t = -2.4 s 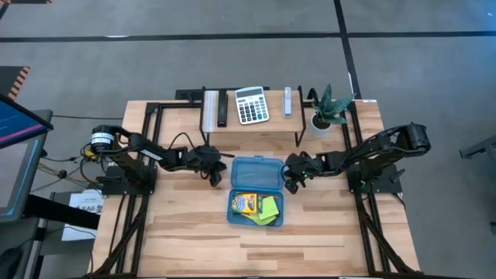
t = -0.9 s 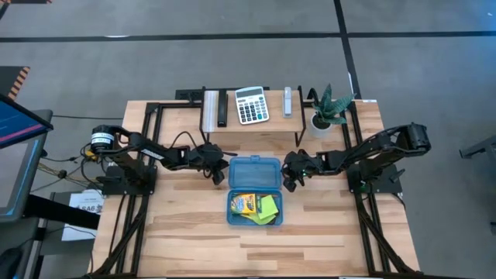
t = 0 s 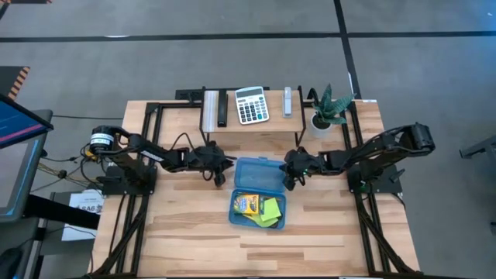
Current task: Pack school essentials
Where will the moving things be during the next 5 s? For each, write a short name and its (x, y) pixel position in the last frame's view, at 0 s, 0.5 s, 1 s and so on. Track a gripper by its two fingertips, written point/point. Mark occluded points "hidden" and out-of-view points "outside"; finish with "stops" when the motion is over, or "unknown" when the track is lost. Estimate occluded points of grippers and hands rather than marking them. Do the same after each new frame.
blue plastic pencil box: (259, 194) (259, 194) (258, 196) (253, 203) stops
yellow crayon box: (246, 204) (246, 204) (246, 204) (238, 210) (238, 214) stops
green sticky notes: (270, 209) (270, 210) (268, 212) (260, 220) stops
robot's left gripper: (233, 163)/(234, 165) (230, 160)/(231, 162) (239, 163)/(240, 164) (240, 163)/(241, 165) (239, 164)/(240, 166) (240, 214)/(239, 216) (240, 245)/(239, 247) (242, 239)/(242, 241) stops
robot's right gripper: (279, 168)/(279, 168) (288, 162)/(288, 162) (286, 167)/(286, 167) (279, 172)/(279, 172) (275, 172)/(276, 172) (277, 169)/(277, 169) (270, 174)/(270, 174) (265, 176)/(265, 176) (266, 172)/(266, 172) stops

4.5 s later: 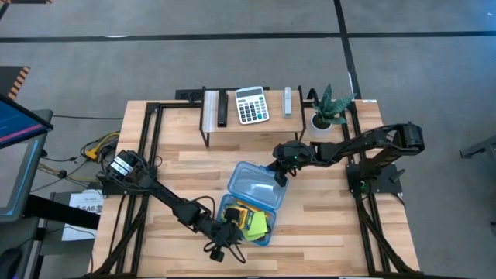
blue plastic pencil box: (252, 204) (251, 203) (250, 202) (250, 207) (252, 200) (248, 212) (243, 224) (241, 224) (241, 224) (240, 227) (238, 231)
yellow crayon box: (236, 215) (235, 215) (235, 215) (235, 215) (244, 200) (238, 213) (228, 233) (225, 237) stops
green sticky notes: (258, 222) (258, 222) (257, 222) (258, 221) (265, 206) (260, 218) (252, 235) (250, 239) stops
robot's left gripper: (242, 239)/(241, 241) (242, 240)/(241, 243) (241, 241)/(241, 243) (244, 236)/(243, 239) (249, 221)/(249, 223) (242, 227)/(242, 229) (236, 231)/(236, 234) (233, 220)/(233, 223) (234, 223)/(233, 226) (236, 216)/(236, 219) (237, 204)/(237, 207)
robot's right gripper: (266, 170)/(266, 170) (265, 170)/(265, 170) (262, 167)/(262, 167) (258, 179)/(258, 179) (260, 195)/(260, 195) (260, 199)/(260, 199) (261, 204)/(261, 204) (258, 195)/(258, 195) (259, 196)/(259, 196) (258, 201)/(258, 201) (259, 211)/(259, 211)

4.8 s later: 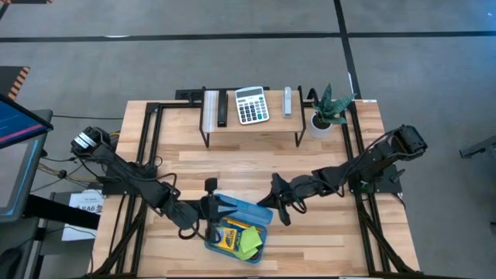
blue plastic pencil box: (239, 229) (237, 234) (236, 233) (236, 234) (247, 219) (251, 209) (251, 207) (252, 205) (254, 200) stops
yellow crayon box: (224, 237) (224, 237) (224, 236) (225, 234) (238, 213) (243, 202) stops
green sticky notes: (250, 239) (250, 239) (250, 237) (250, 238) (257, 226) (261, 216) (261, 215) (262, 211) (265, 198) (267, 191) (267, 192)
robot's left gripper: (237, 207)/(237, 210) (233, 209)/(233, 211) (223, 227)/(223, 230) (228, 243)/(227, 245) (240, 221)/(240, 223) (244, 206)/(244, 208) (244, 204)/(244, 207) (243, 207)/(244, 209) (244, 207)/(245, 209) (243, 199)/(243, 202) (242, 184)/(242, 186)
robot's right gripper: (258, 206)/(258, 205) (261, 217)/(261, 217) (249, 228)/(249, 227) (249, 232)/(249, 231) (252, 233)/(252, 233) (255, 213)/(255, 213) (258, 224)/(258, 224) (264, 214)/(264, 214) (272, 196)/(273, 196) (270, 191)/(270, 190) (281, 181)/(281, 181)

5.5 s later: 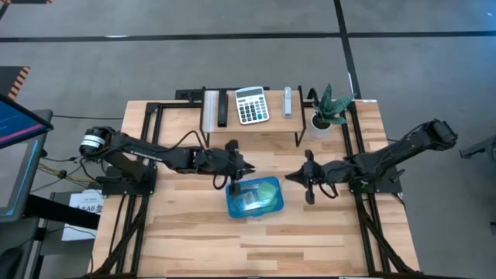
robot's left gripper: (254, 168)/(255, 171) (240, 162)/(240, 165) (213, 155)/(213, 157) (196, 152)/(197, 155) (187, 149)/(187, 152) (189, 158)/(189, 160) (193, 166)/(192, 168) stops
robot's right gripper: (285, 178)/(285, 177) (285, 178)/(285, 178) (290, 173)/(290, 173) (302, 164)/(302, 163) (312, 153)/(312, 153) (310, 153)/(310, 152) (310, 154)/(310, 154) (310, 155)/(310, 155) (310, 154)/(310, 154) stops

